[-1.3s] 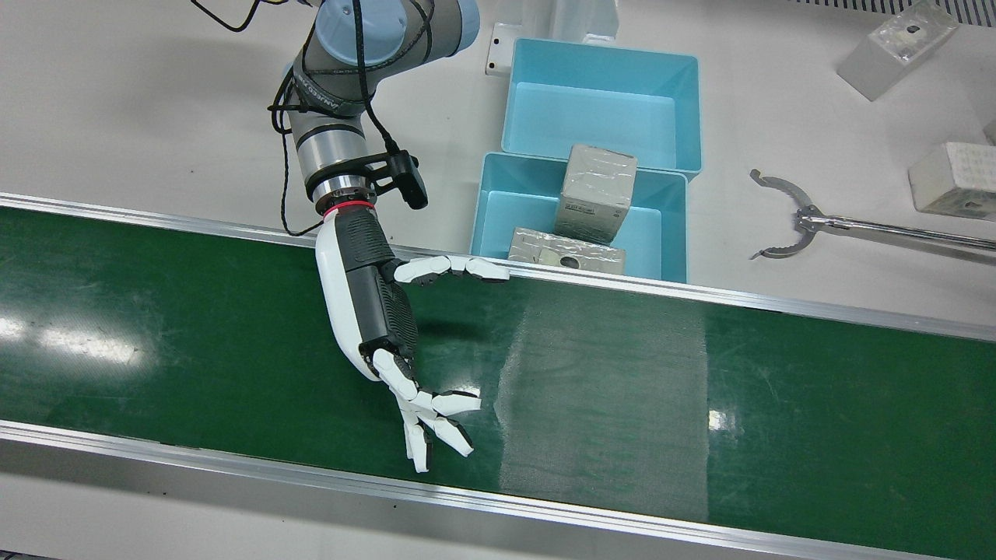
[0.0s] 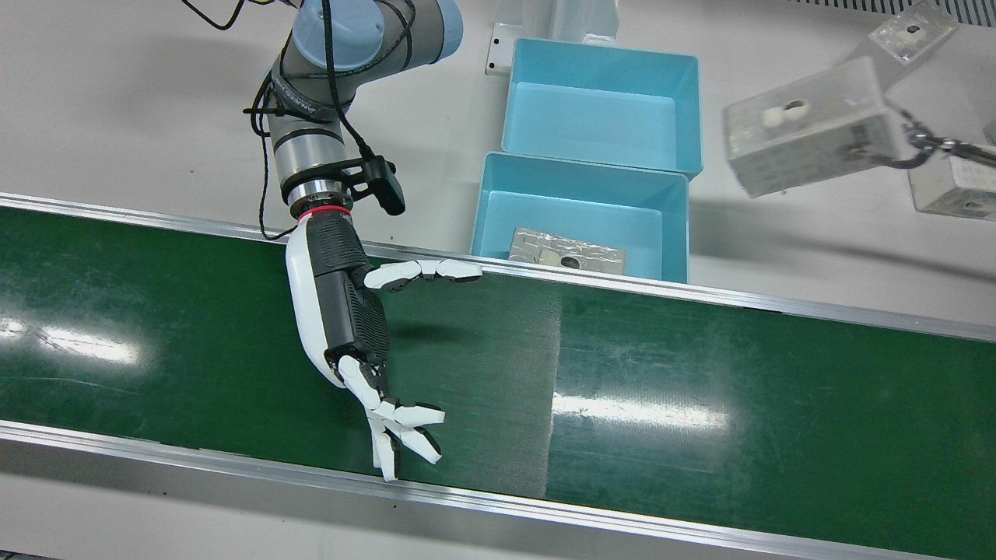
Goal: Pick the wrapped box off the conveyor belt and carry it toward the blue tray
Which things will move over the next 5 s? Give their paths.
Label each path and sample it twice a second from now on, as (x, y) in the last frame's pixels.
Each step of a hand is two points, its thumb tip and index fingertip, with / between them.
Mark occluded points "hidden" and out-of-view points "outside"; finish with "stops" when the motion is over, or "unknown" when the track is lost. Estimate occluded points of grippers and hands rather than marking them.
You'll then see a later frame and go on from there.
large plastic-wrapped box: hidden hidden hidden (974, 427) (929, 412) (877, 402) (820, 392) (750, 382) (681, 372) (610, 362) (538, 352)
small wrapped white box: (811, 128) (866, 172) (921, 216) (956, 244) stops
metal reacher tool with claw: (934, 145) (868, 189) (802, 233) (763, 259) (786, 245) (894, 187) (965, 150) (956, 157) (948, 164) (930, 154) (901, 125)
white five-fingered robot hand: (481, 272)/(445, 417) (482, 269)/(446, 416) (483, 266)/(447, 415) (486, 264)/(452, 412) (492, 263)/(461, 409) (494, 266)/(463, 406) (493, 268)/(461, 406) (486, 269)/(451, 412) (480, 270)/(441, 417) (479, 272)/(442, 418) (486, 275)/(455, 414)

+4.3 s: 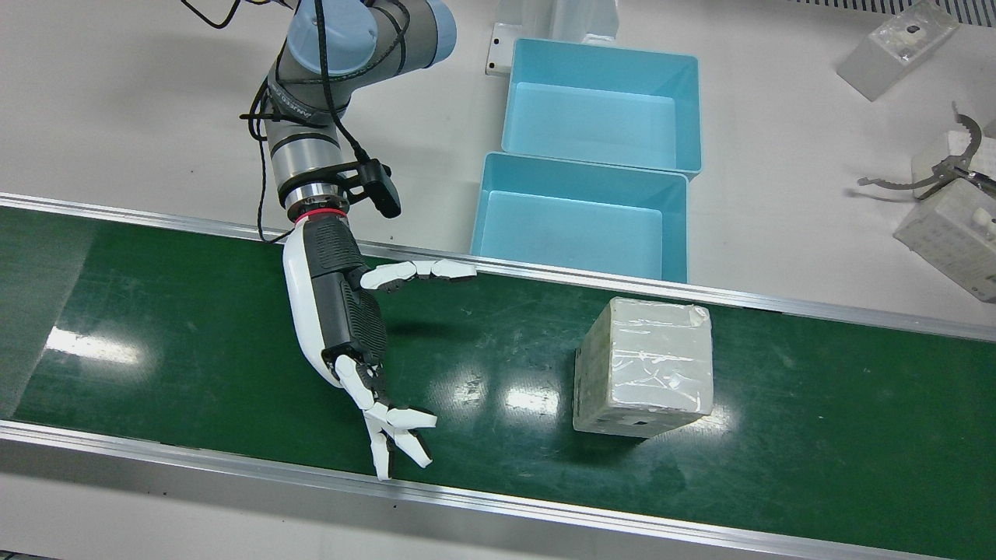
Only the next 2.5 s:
large plastic-wrapped box: (644, 367) (572, 357) (500, 347) (489, 303) (526, 233) (563, 164)
metal reacher tool with claw: (943, 168) (915, 139) (887, 110) (875, 98) stops
white five-fingered robot hand: (476, 271)/(436, 420) (483, 274)/(449, 416) (489, 277)/(461, 412) (501, 244)/(486, 366) (518, 183)/(521, 286) (535, 122)/(555, 206)

